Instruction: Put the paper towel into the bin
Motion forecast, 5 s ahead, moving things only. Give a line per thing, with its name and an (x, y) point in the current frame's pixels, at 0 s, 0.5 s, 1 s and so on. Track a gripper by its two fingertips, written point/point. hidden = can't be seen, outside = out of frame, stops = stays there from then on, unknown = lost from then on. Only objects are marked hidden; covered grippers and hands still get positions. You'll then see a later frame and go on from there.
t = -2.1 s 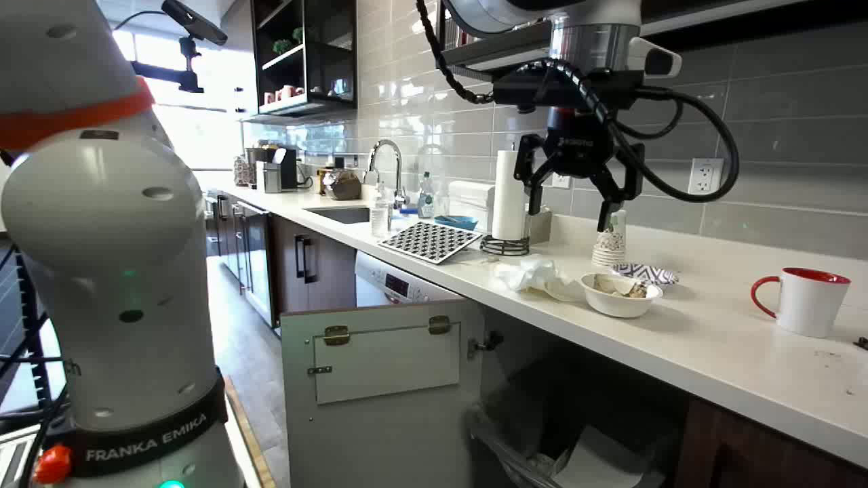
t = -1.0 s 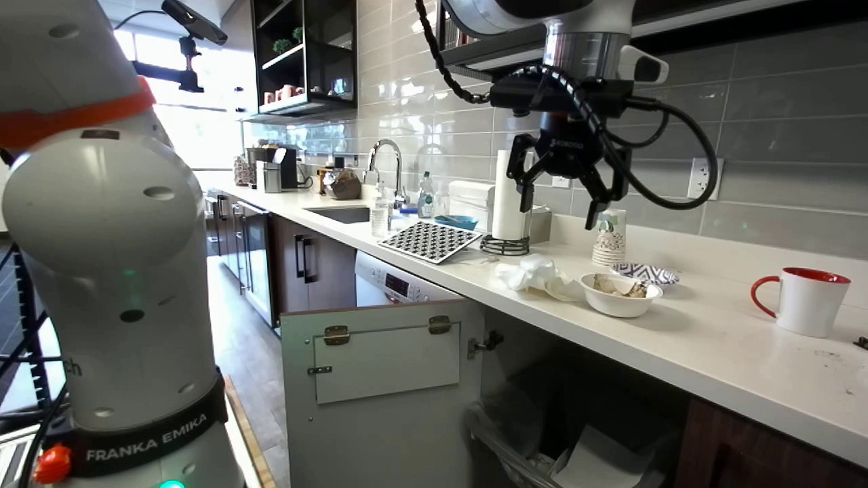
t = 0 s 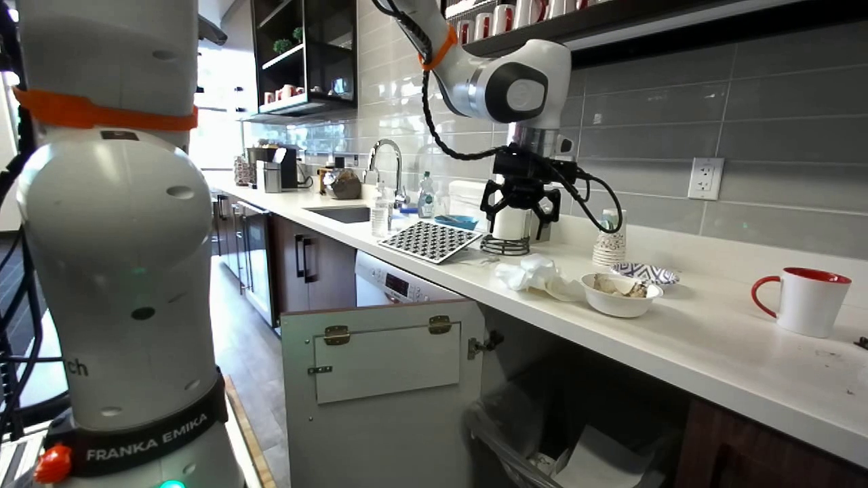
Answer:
crumpled white paper towel: (534, 277) (534, 277) (534, 277) (534, 277) (535, 277) (535, 278) (536, 279) (536, 277) (536, 274) (534, 271) (512, 267)
gripper: (535, 239)/(494, 233) (536, 239)/(498, 235) (543, 238)/(504, 234) (540, 245)/(506, 242) (548, 263)/(521, 257) (543, 275)/(525, 266) (542, 284)/(526, 273) (538, 288)/(528, 281) (538, 278)/(536, 277) (533, 269)/(531, 268) (515, 255)/(513, 254)

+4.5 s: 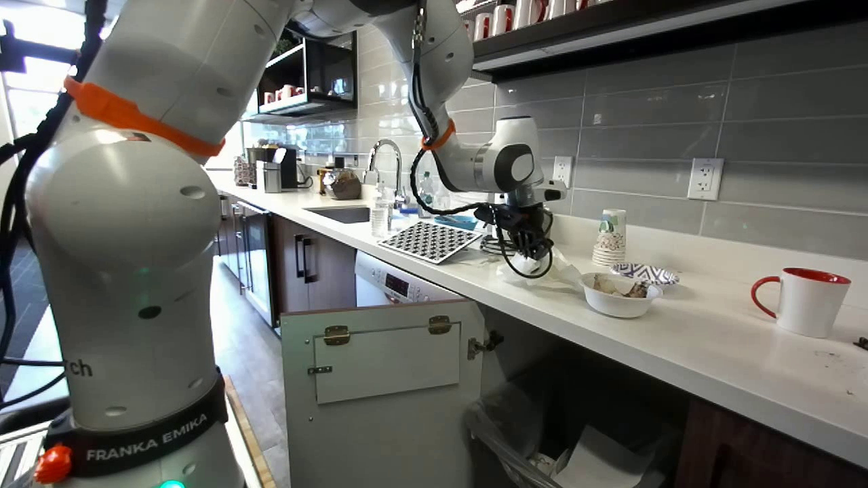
crumpled white paper towel: (536, 271) (514, 267) (492, 263) (477, 271) (464, 304) (470, 345) (494, 372) (506, 377) (505, 393) (502, 411) (507, 412)
gripper: (534, 270)/(532, 269) (516, 255)/(514, 255) (486, 254)/(484, 253) (474, 272)/(472, 271) (453, 301)/(451, 300) (461, 343)/(458, 342) (486, 371)/(484, 369) (496, 371)/(495, 369) (495, 388)/(493, 386) (490, 407)/(489, 405) (496, 405)/(495, 403)

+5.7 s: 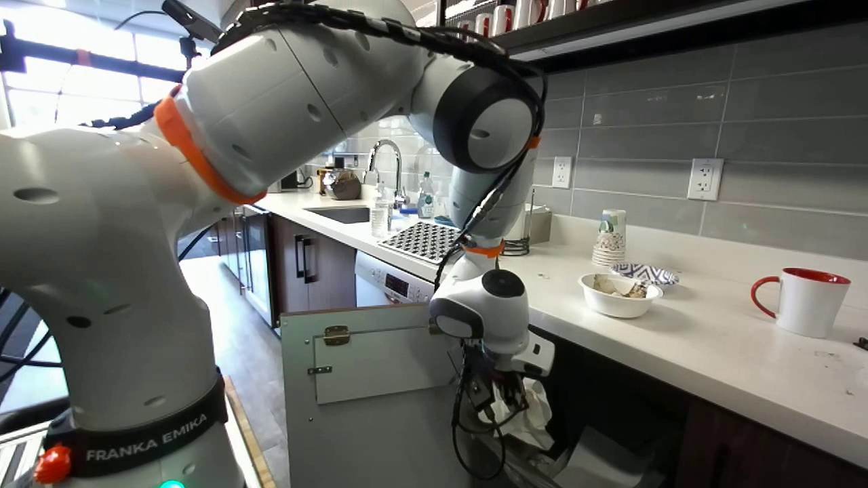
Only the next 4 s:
gripper: (508, 407)/(507, 405) (512, 412)/(511, 410) (525, 410)/(524, 408) (537, 424)/(530, 407) (537, 435)/(524, 398) (526, 441)/(508, 405) (495, 436)/(471, 405) (500, 416)/(465, 395) (504, 384)/(468, 367)

